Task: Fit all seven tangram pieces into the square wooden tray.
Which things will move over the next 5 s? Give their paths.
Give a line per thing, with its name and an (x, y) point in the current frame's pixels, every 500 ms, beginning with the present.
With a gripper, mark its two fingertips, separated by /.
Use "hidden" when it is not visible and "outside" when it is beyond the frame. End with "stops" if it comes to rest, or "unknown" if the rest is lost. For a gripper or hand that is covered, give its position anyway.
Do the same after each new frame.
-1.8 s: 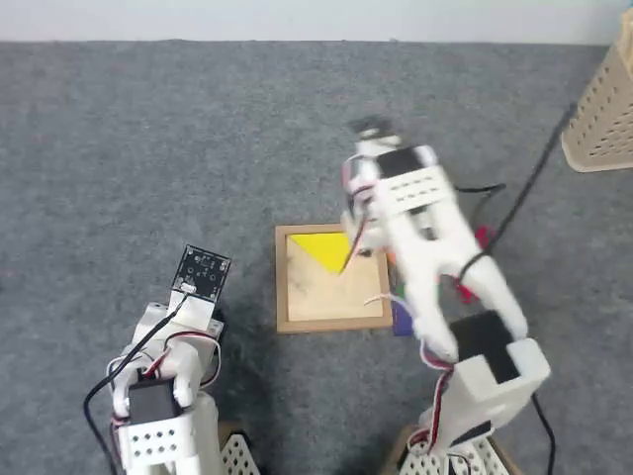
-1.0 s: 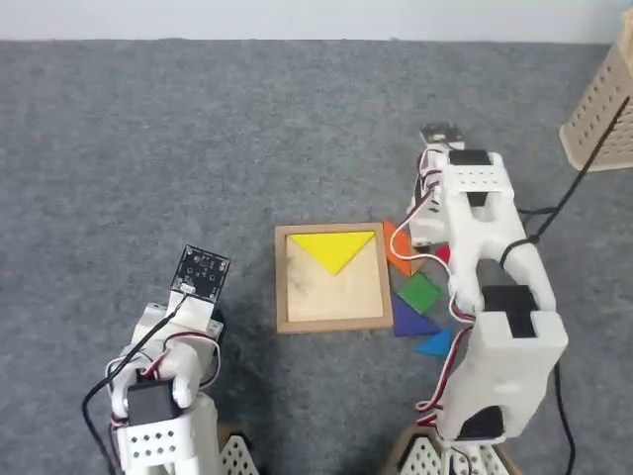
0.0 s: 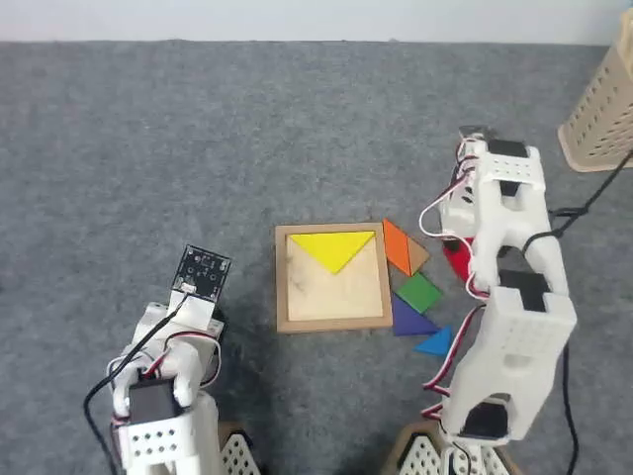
red large triangle: (467, 256) (466, 255) (450, 252) (412, 246) (368, 254) (321, 272) (308, 277) (319, 273) (321, 272) (316, 273) (308, 275)
right gripper: (452, 244)/(485, 243) (453, 248)/(477, 246) (439, 244)/(457, 242) (403, 231)/(419, 228) (360, 239)/(375, 236) (312, 262)/(327, 257) (305, 261)/(319, 256) (324, 244)/(338, 239) (344, 269)/(354, 264) (342, 278)/(351, 273) (334, 279)/(342, 274)

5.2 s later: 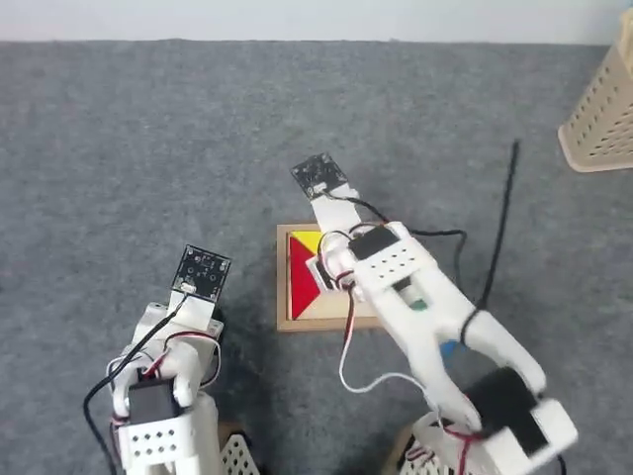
orange parallelogram: hidden hidden hidden (397, 247) (401, 250) (409, 246) (419, 240) (424, 236) (422, 238) (410, 247) (386, 258)
tan small triangle: hidden (416, 255) hidden hidden hidden hidden hidden hidden hidden (432, 253) hidden
right gripper: (330, 280)/(339, 275) (320, 277)/(329, 272) (371, 266)/(379, 262) (411, 267)/(420, 264) (399, 259)/(411, 255) (402, 252)/(416, 247) (410, 246)/(428, 241) (415, 243)/(435, 238) (413, 243)/(431, 239) (403, 249)/(417, 245) (377, 261)/(392, 257)

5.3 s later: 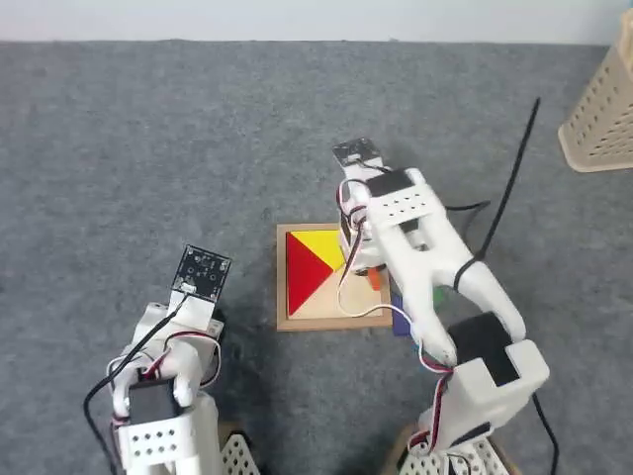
orange parallelogram: (371, 265) (371, 272) (369, 274) (369, 272) (368, 273) (362, 279) (353, 285) (345, 291) hidden (335, 306) (330, 306)
right gripper: (362, 269)/(377, 264) (360, 267)/(378, 261) (360, 267)/(376, 261) (357, 268)/(369, 262) (360, 252)/(371, 248) (374, 258)/(384, 254) (358, 269)/(368, 265) (347, 281)/(355, 276) (337, 303)/(345, 297) (332, 308)/(339, 302) (327, 306)/(335, 300)

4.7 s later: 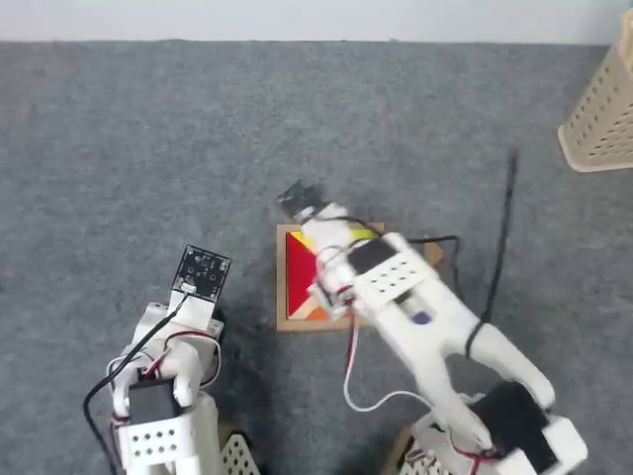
orange parallelogram: (335, 306) (327, 306) (320, 307) stops
tan small triangle: (432, 253) (432, 253) (432, 253) (432, 253) (432, 253) (432, 253) (432, 253) (431, 253) (430, 253) (415, 254) (379, 254)
right gripper: (332, 304)/(340, 298) (323, 307)/(331, 301) (321, 307)/(329, 301) (362, 284)/(374, 279) (403, 261)/(419, 256) (418, 257)/(438, 252) (419, 260)/(440, 254) (421, 254)/(441, 248) (421, 254)/(438, 246) (406, 258)/(420, 249) (370, 257)/(382, 246)

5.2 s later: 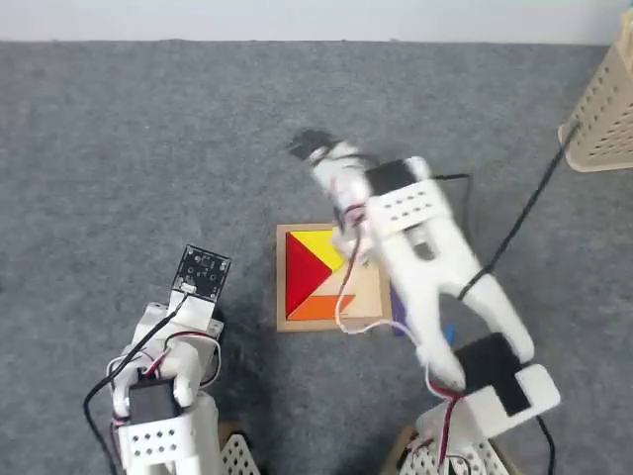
tan small triangle: (365, 254) hidden (333, 284) stops
right gripper: (356, 256)/(367, 245) (338, 287)/(341, 272) (336, 287)/(338, 272) (347, 287)/(351, 273) (352, 287)/(358, 278) (352, 283)/(358, 275) (383, 272)/(391, 263) (421, 284)/(435, 272) (417, 300)/(438, 282) (415, 300)/(440, 280) (418, 297)/(444, 278)

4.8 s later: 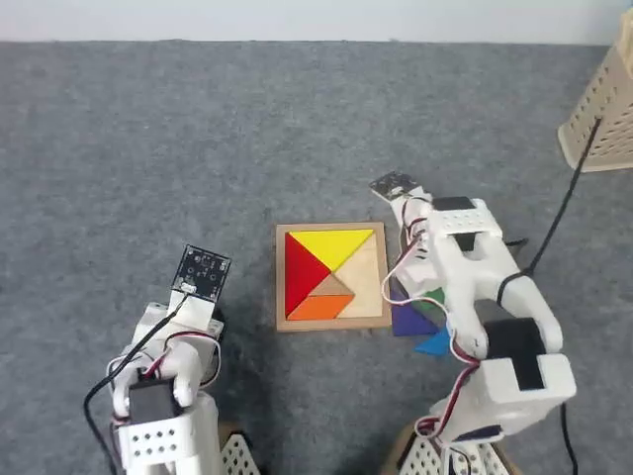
green square: (428, 294) (432, 288) (433, 271) (401, 272) (369, 272) (356, 272) stops
right gripper: (416, 299)/(442, 279) (419, 294)/(447, 276) (419, 276)/(447, 258) (388, 277)/(414, 258) (356, 278)/(381, 258) (343, 278)/(368, 258) (343, 278)/(369, 257) (344, 276)/(371, 255) (358, 274)/(383, 255) (404, 314)/(425, 302) (443, 347)/(458, 341)

